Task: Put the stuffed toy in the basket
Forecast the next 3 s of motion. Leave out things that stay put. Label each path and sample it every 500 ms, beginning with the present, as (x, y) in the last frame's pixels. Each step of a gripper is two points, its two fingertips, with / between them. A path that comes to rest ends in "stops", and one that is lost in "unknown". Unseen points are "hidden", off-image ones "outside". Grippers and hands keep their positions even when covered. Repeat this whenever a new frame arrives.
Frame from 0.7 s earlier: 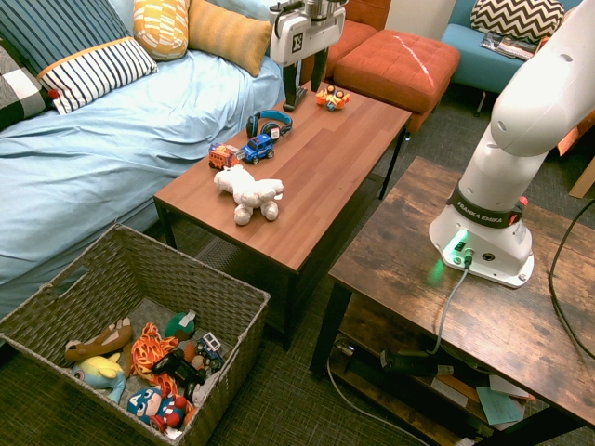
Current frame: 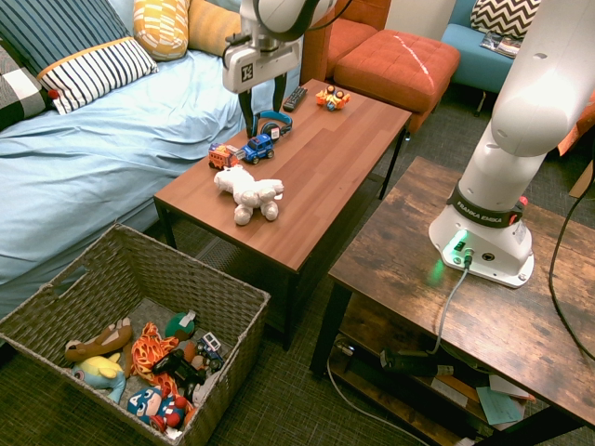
white stuffed animal: (249, 192) (249, 192) (249, 192) (248, 192) (248, 192) (234, 192) (202, 195)
gripper: (279, 105)/(256, 118) (253, 154)/(229, 168) (252, 175)/(228, 188) (254, 186)/(230, 198) (250, 189)/(232, 199) (239, 186)/(231, 191) (184, 203)/(180, 206)

